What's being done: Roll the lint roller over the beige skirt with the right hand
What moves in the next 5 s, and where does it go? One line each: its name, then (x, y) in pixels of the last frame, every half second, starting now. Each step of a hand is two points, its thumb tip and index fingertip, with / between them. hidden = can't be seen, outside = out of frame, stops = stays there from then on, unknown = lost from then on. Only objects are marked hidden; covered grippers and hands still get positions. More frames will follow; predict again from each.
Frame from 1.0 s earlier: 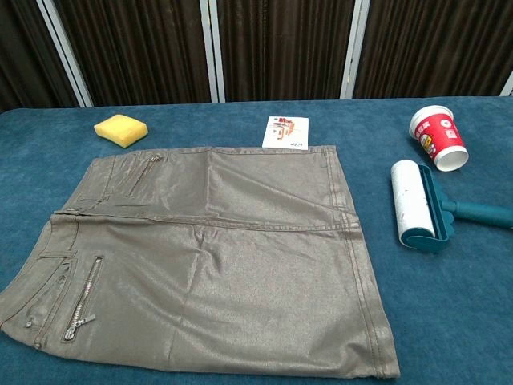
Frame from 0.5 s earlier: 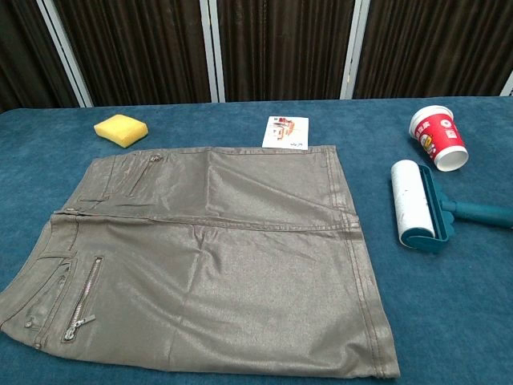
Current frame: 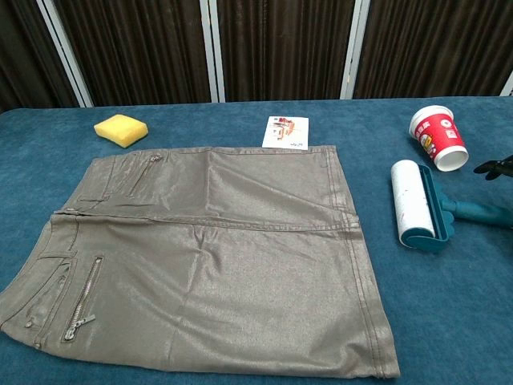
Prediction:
teal and white lint roller: (439, 208) (439, 208) (443, 205) (424, 185) (377, 172) (265, 247) (268, 251) (315, 216) (302, 228) (248, 270) (288, 238)
five-fingered robot hand: (510, 229)/(475, 171) (489, 227)/(455, 184) (497, 215)/(469, 191) (480, 187)/(466, 178) (437, 161)/(425, 149) (321, 198)/(297, 185) (315, 199)/(291, 189) (360, 173)/(338, 164) (349, 183)/(327, 174) (296, 217)/(273, 207) (331, 189)/(309, 181)

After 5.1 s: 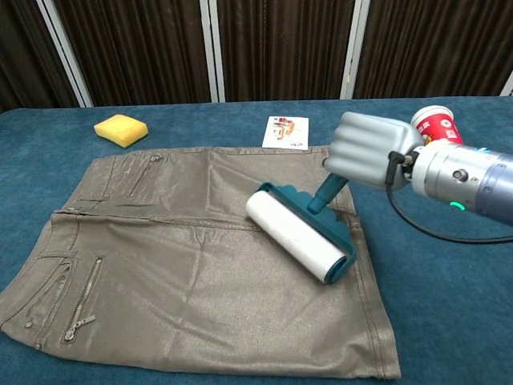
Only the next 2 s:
teal and white lint roller: (308, 222) (386, 195) (413, 197) stops
five-fingered robot hand: (350, 176)/(328, 168) (439, 164)/(418, 152) (489, 167)/(458, 149) (510, 154)/(462, 133) outside

